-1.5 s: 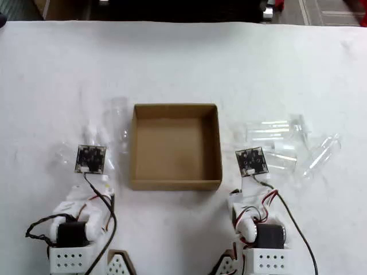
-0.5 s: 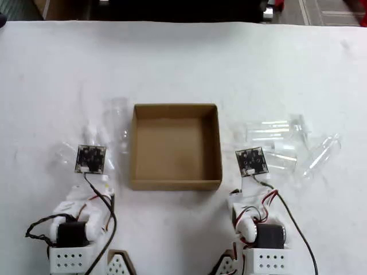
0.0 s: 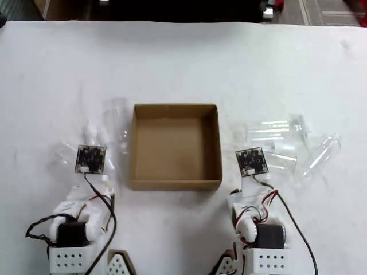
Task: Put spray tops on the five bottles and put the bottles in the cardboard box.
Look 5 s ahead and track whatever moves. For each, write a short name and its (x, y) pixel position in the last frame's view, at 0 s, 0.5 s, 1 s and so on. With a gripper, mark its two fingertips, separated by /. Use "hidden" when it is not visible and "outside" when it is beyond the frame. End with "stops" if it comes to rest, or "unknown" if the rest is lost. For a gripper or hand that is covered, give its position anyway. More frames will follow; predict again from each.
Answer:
left gripper: (95, 178)/(99, 178) (95, 178)/(99, 178) (95, 178)/(99, 178) (95, 178)/(99, 178) (95, 178)/(99, 178) (95, 178)/(99, 178) (95, 178)/(99, 178) (96, 153)/(100, 153) (103, 131)/(105, 133) (117, 120)/(121, 122) (133, 111)/(139, 113)
right gripper: (238, 190)/(243, 189) (238, 190)/(243, 189) (238, 190)/(243, 189) (238, 190)/(243, 189) (238, 190)/(243, 189) (238, 184)/(243, 183) (239, 169)/(244, 168) (224, 139)/(229, 138) (227, 137)/(232, 137) (233, 140)/(238, 139) (239, 142)/(243, 141)

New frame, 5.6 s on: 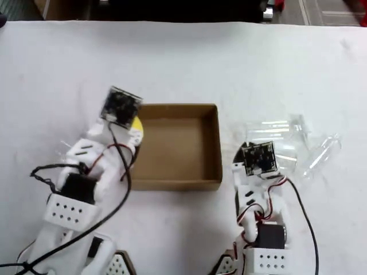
clear plastic bottle: (272, 131) (272, 131) (272, 131) (272, 131) (272, 131) (272, 131) (268, 130) (267, 130) (266, 130) (265, 130) (259, 130)
left gripper: (130, 114)/(135, 116) (115, 121)/(129, 121) (110, 121)/(130, 119) stops
right gripper: (245, 142)/(250, 142) (274, 126)/(284, 126) (313, 116)/(324, 123) (312, 114)/(323, 126) (295, 116)/(307, 131) (293, 118)/(304, 135) (293, 121)/(304, 138) (290, 121)/(301, 139) (287, 121)/(297, 139) (285, 121)/(294, 138) (280, 120)/(286, 134)

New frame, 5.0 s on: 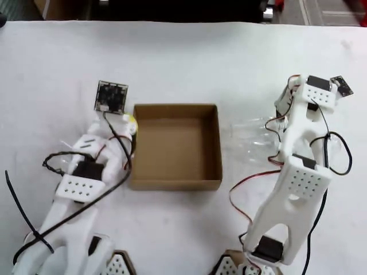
clear plastic bottle: (258, 129) (262, 128) (250, 112) (239, 95) (197, 108) (166, 121) (157, 121) (165, 112) (171, 105) (162, 113) (158, 119)
left gripper: (109, 121)/(132, 119) (109, 121)/(132, 119) (125, 123)/(151, 127) (142, 125)/(170, 135) (149, 130)/(178, 145) (147, 130)/(172, 149) (143, 122)/(168, 143) (127, 120)/(156, 135) (99, 118)/(131, 122) (48, 109)/(76, 97) (53, 108)/(82, 97)
right gripper: (279, 120)/(286, 133) (284, 119)/(289, 131) (268, 83)/(280, 88) (253, 47)/(271, 46) (199, 61)/(215, 56) (158, 88)/(171, 79) (153, 101)/(165, 92) (160, 82)/(172, 76) (164, 66)/(177, 62) (153, 85)/(165, 81) (146, 93)/(159, 88)

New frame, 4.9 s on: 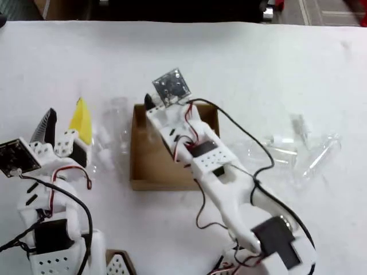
clear plastic bottle: (159, 119) (153, 117) (151, 116) (153, 116) (155, 115) (153, 116) (154, 115) (162, 115) (162, 120) (160, 120) (155, 119)
left gripper: (52, 108)/(81, 97) (58, 108)/(87, 98) (60, 108)/(89, 98) stops
right gripper: (147, 94)/(160, 89) (141, 89)/(155, 84) (139, 88)/(155, 82) (140, 91)/(158, 81) (140, 93)/(162, 79) (138, 96)/(160, 81) (139, 97)/(161, 83) (153, 82)/(167, 78) (154, 97)/(168, 94) (154, 106)/(167, 104) (148, 107)/(162, 104)

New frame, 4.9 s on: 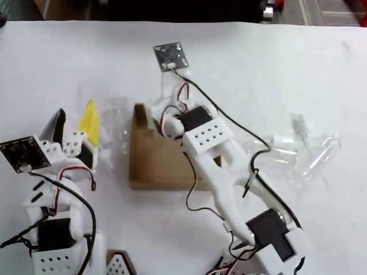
left gripper: (62, 108)/(91, 100) (62, 108)/(91, 100) (62, 108)/(91, 100) (62, 108)/(92, 100) (63, 108)/(92, 100) (62, 108)/(92, 100) (62, 108)/(91, 100) (62, 108)/(87, 101) (60, 114)/(83, 108) (57, 131)/(82, 126) (63, 133)/(89, 129)
right gripper: (148, 107)/(162, 104) (148, 107)/(162, 104) (149, 107)/(163, 104) (143, 97)/(162, 96) (139, 92)/(162, 92) (146, 86)/(171, 83) (166, 66)/(190, 61) (227, 82)/(250, 84) (275, 110)/(297, 120) (263, 124)/(285, 132) (263, 124)/(285, 132)

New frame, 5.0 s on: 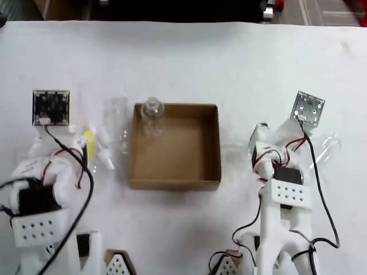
left gripper: (63, 133)/(89, 129) (65, 117)/(89, 119) (68, 118)/(92, 117) (71, 119)/(95, 115) (71, 118)/(91, 115) (70, 118)/(88, 115) (76, 125)/(95, 145) (81, 126)/(100, 150) (84, 130)/(106, 136) (87, 133)/(110, 125) (88, 132)/(111, 123)

